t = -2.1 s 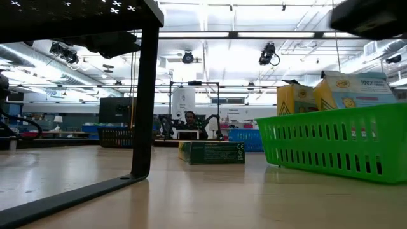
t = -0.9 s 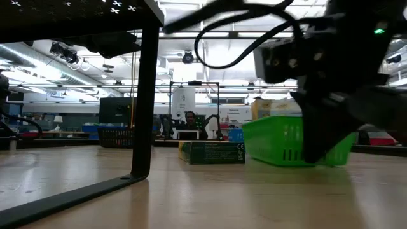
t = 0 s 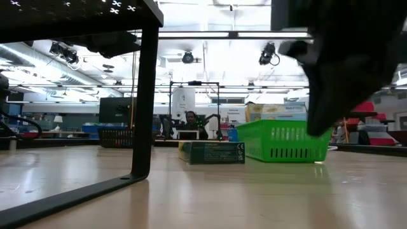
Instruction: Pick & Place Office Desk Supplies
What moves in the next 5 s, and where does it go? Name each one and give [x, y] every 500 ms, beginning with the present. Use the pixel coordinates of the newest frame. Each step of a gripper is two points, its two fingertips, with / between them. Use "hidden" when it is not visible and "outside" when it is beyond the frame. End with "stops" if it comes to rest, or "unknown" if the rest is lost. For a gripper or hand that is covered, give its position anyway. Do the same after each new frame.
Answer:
yellow and green crayon box: [212, 152] [212, 152] [212, 152] [212, 152] [212, 152] [212, 152] [212, 152] [212, 152] [218, 153] [212, 146] [205, 140]
left gripper: [141, 48]/[136, 38] [141, 45]/[137, 35] [141, 43]/[137, 32] [142, 40]/[138, 30] [142, 46]/[139, 36] [126, 50]/[124, 40] [113, 52]/[111, 43] stops
right gripper: [309, 132]/[316, 134] [233, 93]/[246, 95] [221, 96]/[234, 89] [201, 97]/[204, 96] [204, 127]/[209, 124] [204, 134]/[212, 129] [203, 142]/[215, 135] [203, 148]/[211, 143] [209, 145]/[214, 142] [205, 133]/[208, 131] [201, 123]/[203, 123]

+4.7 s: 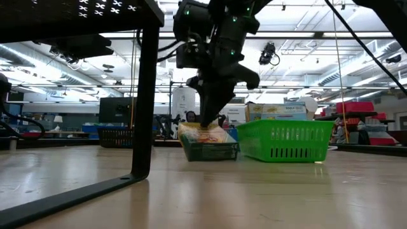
yellow and green crayon box: [209, 142] [202, 139] [200, 130] [215, 110] [231, 91] [252, 76] [271, 77] [283, 104] [284, 115] [285, 125] [286, 123]
right gripper: [203, 127]/[205, 126] [199, 121]/[202, 120] [200, 107]/[203, 107] [216, 88]/[219, 88] [233, 68]/[235, 68] [253, 52]/[256, 53] [272, 51]/[276, 52] [282, 77]/[285, 78] [279, 87]/[283, 88] [286, 96]/[290, 98] [276, 77]/[281, 80]

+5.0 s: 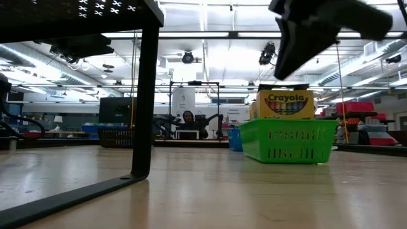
green plastic basket: [288, 141] [288, 141] [288, 141] [288, 141] [286, 141] [278, 140] [272, 122] [270, 101] [242, 35] [230, 26] [217, 18]
yellow and green crayon box: [286, 123] [286, 123] [286, 123] [286, 123] [282, 123] [278, 121] [268, 101] [266, 80] [248, 3] hidden hidden
light blue and yellow crayon box: [279, 129] [279, 129] [279, 129] [279, 129] [276, 129] [269, 129] hidden hidden hidden hidden hidden
yellow crayon box: [269, 130] [269, 130] [269, 130] [269, 130] [268, 130] [261, 129] hidden hidden hidden hidden hidden
left gripper: [114, 51]/[111, 41] [114, 50]/[111, 41] [114, 49]/[110, 39] [114, 45]/[111, 36] [115, 43]/[111, 34] [115, 43]/[111, 34] [115, 43]/[111, 34] [115, 43]/[111, 34] [115, 43]/[111, 34] [112, 35]/[108, 26] [110, 27]/[106, 18]
right gripper: [276, 77]/[281, 80] [298, 59]/[316, 54] [294, 99]/[314, 103] [302, 134]/[323, 141] [299, 140]/[311, 147] [290, 138]/[294, 142] [282, 117]/[285, 120] [277, 95]/[280, 98] [244, 11]/[247, 13] outside outside

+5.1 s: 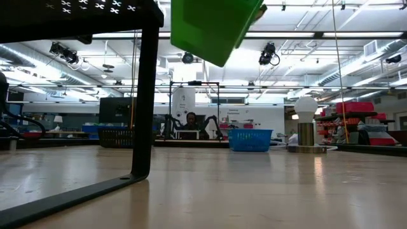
green plastic basket: [215, 16] [137, 3] [124, 3] [197, 45] [246, 100] [239, 128] [241, 135] [244, 138] stops
yellow and green crayon box: hidden hidden hidden hidden [247, 88] [240, 116] [243, 124] [245, 126] stops
light blue and yellow crayon box: hidden hidden hidden hidden hidden [231, 122] [236, 126] [240, 129] stops
right gripper: outside outside outside outside [258, 91]/[260, 95] [247, 127]/[249, 131] [248, 134]/[250, 137] [233, 120]/[237, 124] [214, 49]/[209, 64] [198, 33]/[188, 57] [173, 31]/[164, 57]

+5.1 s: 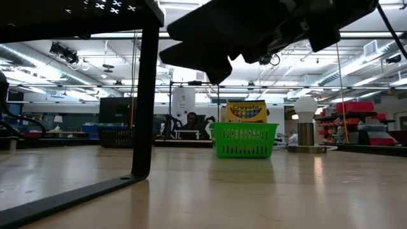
black perforated metal stand: [76, 89] [76, 89] [75, 88] [78, 80] [88, 77] [95, 94] [108, 94] [135, 91] [164, 89] [192, 87] [204, 86]
right gripper: [168, 30]/[160, 57] [137, 38]/[129, 63] [127, 65]/[125, 78] [136, 70]/[136, 79] [162, 76]/[163, 83] [177, 95]/[180, 101] [200, 91]/[204, 96] [241, 90]/[246, 95] [277, 96]/[282, 102] [314, 103]/[319, 109] outside

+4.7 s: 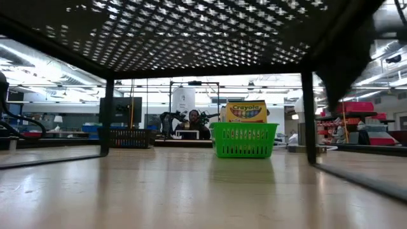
right gripper: [328, 106]/[333, 111] outside outside [279, 54]/[286, 51] [272, 70]/[279, 73] [265, 102]/[270, 107] [261, 119]/[269, 122] [260, 128]/[271, 129] [261, 132]/[270, 133] [263, 132]/[268, 132] [263, 118]/[267, 119]

